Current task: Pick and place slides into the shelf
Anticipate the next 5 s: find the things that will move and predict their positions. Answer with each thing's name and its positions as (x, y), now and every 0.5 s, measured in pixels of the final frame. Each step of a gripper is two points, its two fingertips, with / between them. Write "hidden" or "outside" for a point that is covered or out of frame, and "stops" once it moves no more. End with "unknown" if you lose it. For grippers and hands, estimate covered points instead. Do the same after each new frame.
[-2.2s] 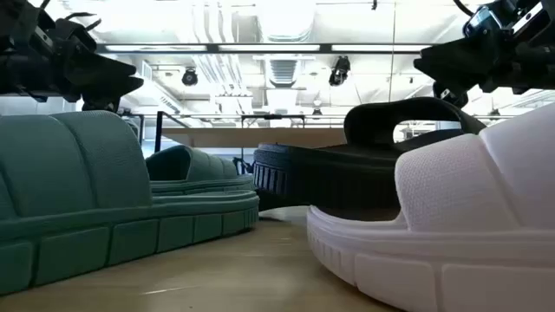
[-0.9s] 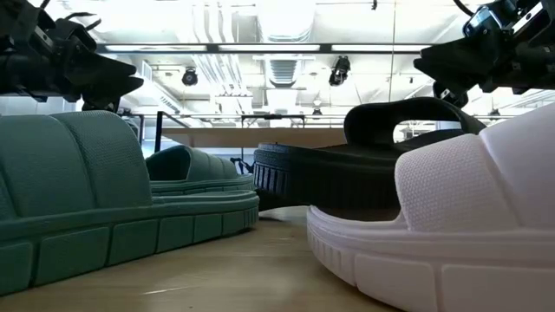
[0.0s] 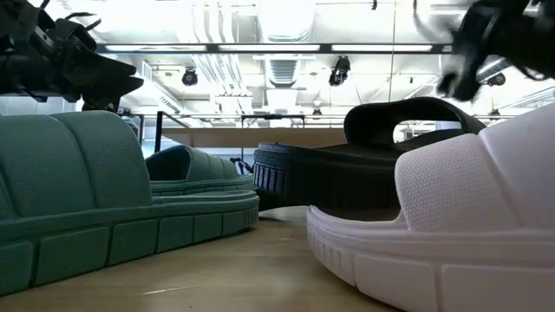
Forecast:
robot's left gripper: (139, 90)/(133, 81) (139, 90)/(133, 81) (139, 89)/(133, 80) (139, 89)/(134, 77) (139, 90)/(135, 76) (139, 85)/(135, 71) (135, 84)/(130, 69) (134, 85)/(129, 70) (134, 84)/(129, 70) (137, 87)/(133, 72) (138, 87)/(134, 73)
robot's right gripper: outside outside/(404, 6) outside outside/(544, 14) (507, 11)/(512, 29) (491, 2)/(490, 33) (523, 68)/(524, 82) outside outside outside outside

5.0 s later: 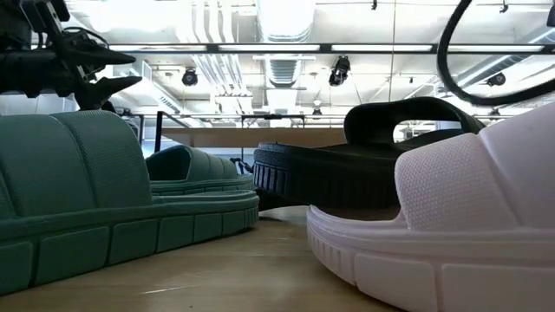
pink slide: hidden hidden hidden hidden hidden hidden (452, 55) (355, 55) (332, 92) (332, 118) (329, 118)
robot's left gripper: (138, 87)/(134, 73) (141, 96)/(138, 83) (144, 97)/(142, 83) (145, 102)/(143, 88) (145, 103)/(144, 90) (145, 103)/(144, 90) (145, 101)/(144, 88) (146, 101)/(145, 88) (149, 96)/(148, 83) stops
robot's right gripper: outside outside outside outside outside/(549, 156) outside (435, 6)/(436, 6) (355, 55)/(355, 54) (331, 89)/(331, 88) (330, 111)/(330, 110) (328, 108)/(328, 107)

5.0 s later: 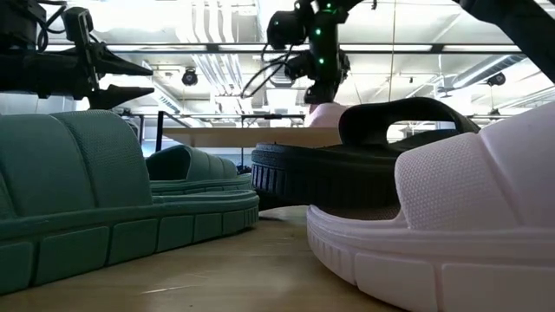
pink slide: (460, 225) (460, 225) (460, 225) (460, 225) (460, 225) (460, 225) (458, 224) (454, 222) (451, 219) (450, 193) (457, 138)
robot's left gripper: (152, 94)/(151, 82) (151, 94)/(151, 81) (151, 88)/(150, 75) (152, 79)/(150, 66) (150, 84)/(148, 70) (151, 95)/(149, 81) (148, 96)/(146, 82) (148, 96)/(146, 82) (149, 97)/(146, 83) (149, 103)/(147, 89) (149, 103)/(147, 89)
robot's right gripper: (328, 108)/(328, 107) (333, 110)/(334, 104) (341, 102)/(342, 102) (347, 54)/(347, 65) (482, 17)/(481, 32) outside outside outside outside/(511, 84) (516, 169)/(464, 140) outside

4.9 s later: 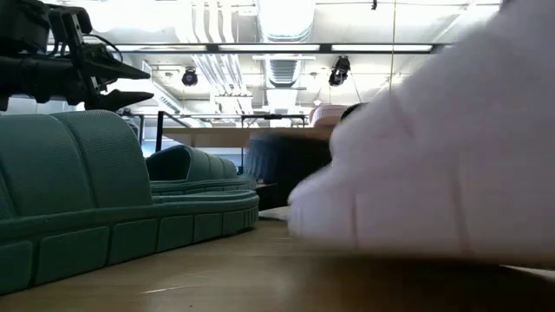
pink slide: (451, 159) (414, 59) (312, 6) (281, 32) (279, 88) (287, 112) (291, 112) (291, 116) stops
black slide: (362, 163) (397, 176) (408, 193) stops
robot's left gripper: (149, 103)/(147, 89) (149, 103)/(147, 89) (149, 101)/(147, 87) (158, 33)/(153, 19) (165, 40)/(164, 28) (175, 16)/(176, 6) (188, 12)/(191, 3) (184, 2)/outside (183, 14)/(186, 7) (191, 34)/(194, 28) (220, 75)/(222, 69)
robot's right gripper: (532, 111)/(528, 111) outside outside (282, 17)/(282, 17) (281, 94)/(281, 94) (295, 109)/(295, 108) (298, 114)/(298, 113) (296, 116)/(298, 112) (297, 107)/(300, 100) (310, 95)/(312, 90) (337, 38)/(347, 39)

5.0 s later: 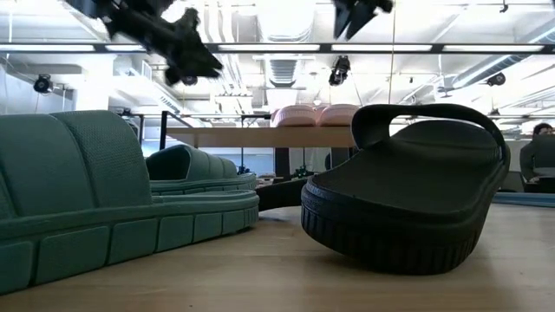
robot's left gripper: (220, 75)/(222, 69) (254, 114)/(256, 110) (265, 129)/(268, 125) (263, 128)/(266, 124) (232, 90)/(233, 85) (172, 74)/(168, 73) (148, 72)/(143, 67) (147, 100)/(140, 96) (154, 108)/(145, 104) (157, 107)/(147, 108) (159, 120)/(150, 123)
robot's right gripper: (337, 38)/(347, 39) (356, 38)/(366, 38) (357, 47)/(367, 47) (358, 47)/(367, 47) (358, 48)/(367, 47) (349, 64)/(358, 64) (346, 79)/(354, 83) (379, 80)/(386, 86) (394, 82)/(403, 87) (420, 83)/(430, 84) (448, 60)/(454, 61)

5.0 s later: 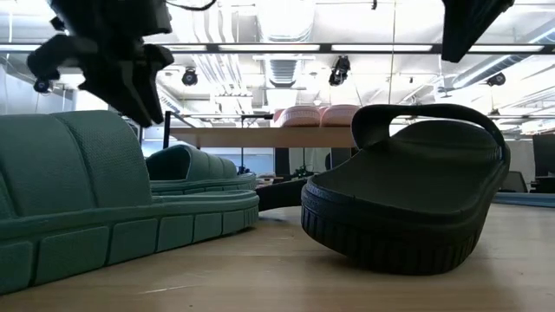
black slide: (408, 193) (408, 193) (402, 192) (408, 195) (415, 194) (415, 194) (415, 194) (415, 194) (426, 193) (444, 191) (461, 190)
black slide: (338, 194) (338, 194) (338, 194) (344, 189) (347, 186) (347, 186) (347, 186) (347, 186) (345, 186) (341, 186) (338, 186)
green slide: (189, 179) (189, 179) (198, 180) (200, 174) (215, 180) (221, 189) stops
robot's left gripper: (159, 120)/(150, 123) (171, 137)/(161, 142) (197, 154)/(194, 159) (214, 154)/(214, 155) (227, 160)/(228, 162) (223, 141)/(226, 151) (215, 75)/(210, 80) (171, 66)/(160, 68) (138, 69)/(122, 71) (121, 73)/(105, 73) (120, 82)/(103, 84)
robot's right gripper: (448, 60)/(454, 61) (449, 59)/(453, 58) (448, 59)/(452, 58) (444, 60)/(451, 59) (441, 60)/(449, 59) (450, 62)/(456, 62) (529, 36)/(519, 50) (522, 122)/(519, 116) (445, 107)/(461, 102) (420, 148)/(437, 136) (398, 122)/(414, 114)

